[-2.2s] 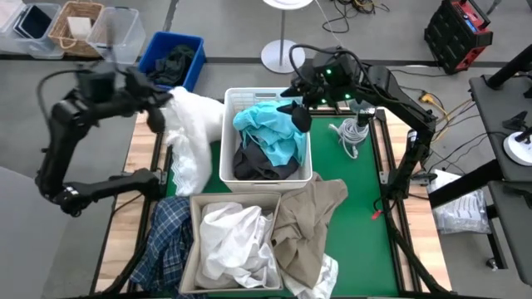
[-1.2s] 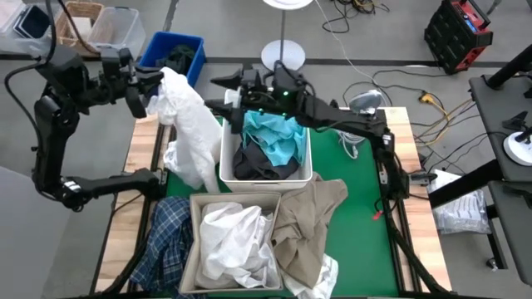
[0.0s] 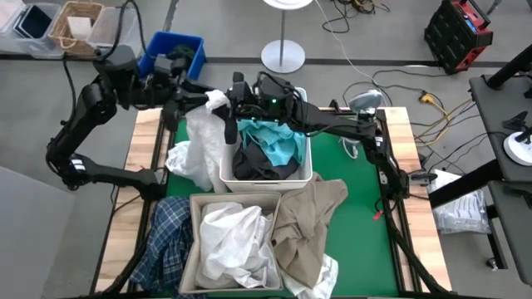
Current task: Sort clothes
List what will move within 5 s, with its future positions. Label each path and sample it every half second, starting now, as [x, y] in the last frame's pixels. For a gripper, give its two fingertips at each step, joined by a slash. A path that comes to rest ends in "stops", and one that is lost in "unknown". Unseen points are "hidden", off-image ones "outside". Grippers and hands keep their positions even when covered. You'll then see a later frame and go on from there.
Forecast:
large white garment: [200, 144] [214, 125] [246, 133] [278, 141] [308, 167] [337, 193] [303, 194] [257, 201] [251, 220] [255, 227] [255, 228]
robot's left gripper: [213, 92]/[212, 98] [188, 86]/[187, 101] [176, 81]/[181, 95] [167, 75]/[174, 88] [166, 70]/[173, 81] [161, 62]/[168, 70] [165, 62]/[172, 70] [164, 64]/[171, 73] [168, 70]/[176, 79] [175, 79]/[183, 88] [174, 85]/[181, 93]
robot's right gripper: [201, 103]/[201, 103] [218, 81]/[218, 81] [250, 76]/[250, 75] [298, 111]/[297, 110] [360, 164]/[359, 164] [385, 199]/[384, 199] [309, 146]/[308, 145] [235, 161]/[234, 160] [220, 203]/[220, 203] [247, 211]/[247, 211] [238, 225]/[236, 211]

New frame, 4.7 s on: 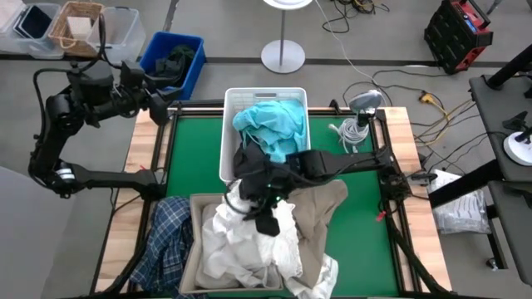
large white garment: [256, 228] [255, 228] [254, 228] [254, 228] [254, 229] [255, 230] [257, 234] [257, 236] [253, 238] stops
robot's left gripper: [175, 82]/[182, 90] [180, 93]/[185, 102] [206, 143]/[201, 154] [243, 189]/[243, 189] [270, 224]/[270, 224] [254, 228]/[254, 228] [235, 249]/[235, 249] [237, 252]/[237, 252] [238, 245]/[238, 245] [266, 228]/[266, 235] [268, 225]/[268, 232]
robot's right gripper: [243, 218]/[242, 214] [238, 226]/[235, 206] [263, 208]/[260, 189] [317, 161]/[317, 160] [346, 148]/[346, 148] [333, 155]/[333, 155] [325, 159]/[325, 159] stops

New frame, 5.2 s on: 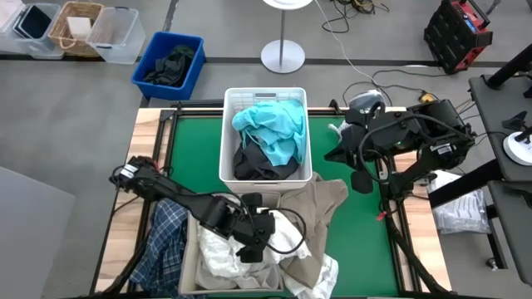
large white garment: [250, 239] [244, 235] [237, 237] [236, 237] [235, 239] stops
robot's left gripper: [267, 228]/[267, 228] [224, 228]/[224, 228] [228, 235]/[228, 235] [226, 242]/[226, 242] [229, 241]/[229, 241] [224, 236]/[224, 236] [214, 227]/[214, 227] [221, 211]/[222, 223] [232, 176]/[237, 189] [234, 171]/[239, 185] [238, 171]/[243, 185]
robot's right gripper: [325, 159]/[325, 159] [325, 159]/[325, 159] [325, 160]/[325, 159] [325, 159]/[325, 159] [325, 159]/[325, 158] [325, 159]/[325, 158] [325, 161]/[325, 157] [329, 168]/[329, 151] [329, 200]/[328, 181] [301, 221]/[301, 202] [295, 223]/[297, 209]

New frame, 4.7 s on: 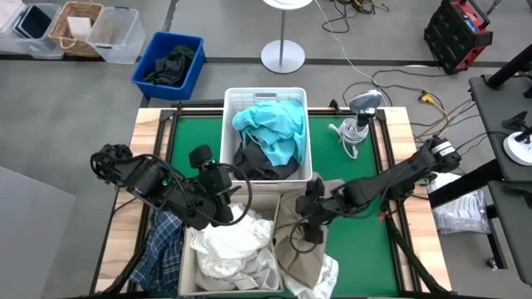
khaki garment: [305, 227] [303, 228] [302, 229] [301, 223] [307, 186] [289, 133] [254, 122] [246, 139] [249, 145] stops
robot's left gripper: [235, 171]/[240, 185] [242, 172]/[246, 186] [242, 167]/[247, 181] [250, 176]/[251, 192] [225, 168]/[222, 187] [217, 132]/[220, 151] [200, 109]/[207, 125] [200, 110]/[207, 126] [200, 114]/[207, 130] stops
robot's right gripper: [296, 223]/[298, 207] [298, 217]/[299, 209] [297, 213]/[298, 213] [308, 201]/[308, 201] [330, 151]/[330, 151] [300, 84]/[300, 84] [250, 94]/[250, 94] [244, 128]/[244, 128] [251, 141]/[251, 141] [265, 148]/[265, 148] [272, 135]/[274, 128]

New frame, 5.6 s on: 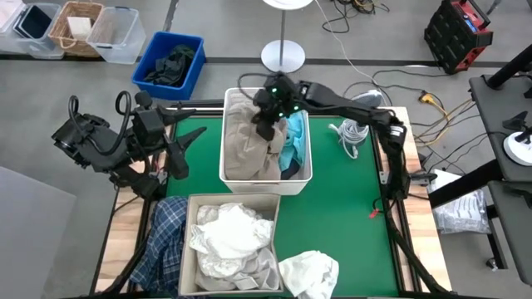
khaki garment: [253, 145] [254, 152] [254, 156] [254, 159] [254, 158] [254, 153] [255, 149] stops
robot's left gripper: [197, 112]/[205, 126] [196, 110]/[204, 124] [196, 110]/[204, 124] [196, 110]/[204, 124] [196, 110]/[204, 124] [196, 110]/[204, 123] [196, 112]/[204, 125] [199, 129]/[205, 142] [202, 135]/[207, 148] [205, 137]/[211, 151] [219, 145]/[225, 159]
robot's right gripper: [251, 121]/[252, 120] [255, 148]/[255, 148] [258, 155]/[258, 155] [258, 159]/[258, 159] [258, 159]/[258, 159] [260, 151]/[261, 148] [265, 144]/[266, 135] [301, 149]/[299, 138] [321, 203]/[315, 191] [336, 257]/[330, 243] [326, 271]/[320, 259]

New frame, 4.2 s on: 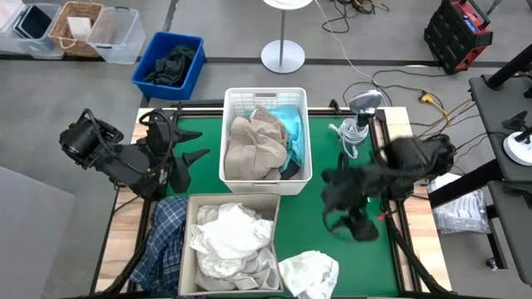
small white cloth: [310, 275] [309, 275] [307, 271] [302, 245] [296, 220] [262, 220] [247, 225] [250, 226] [251, 227] [246, 230] [241, 232]
robot's left gripper: [203, 136]/[209, 149] [210, 139]/[216, 152] [222, 147]/[228, 161] [222, 148]/[228, 162] [221, 148]/[227, 162] [222, 149]/[228, 162] [205, 125]/[212, 138] [211, 172]/[212, 186] [247, 206]/[247, 207] [257, 225]/[257, 225] [239, 237]/[239, 237]
robot's right gripper: [331, 227]/[325, 215] [334, 259]/[328, 246] [319, 274]/[314, 262] [314, 266]/[313, 265] [319, 236]/[319, 235] [291, 212]/[291, 211] [259, 224]/[258, 216] [273, 208]/[274, 194] [298, 173]/[299, 172] [304, 177]/[304, 177] [305, 179]/[305, 179]

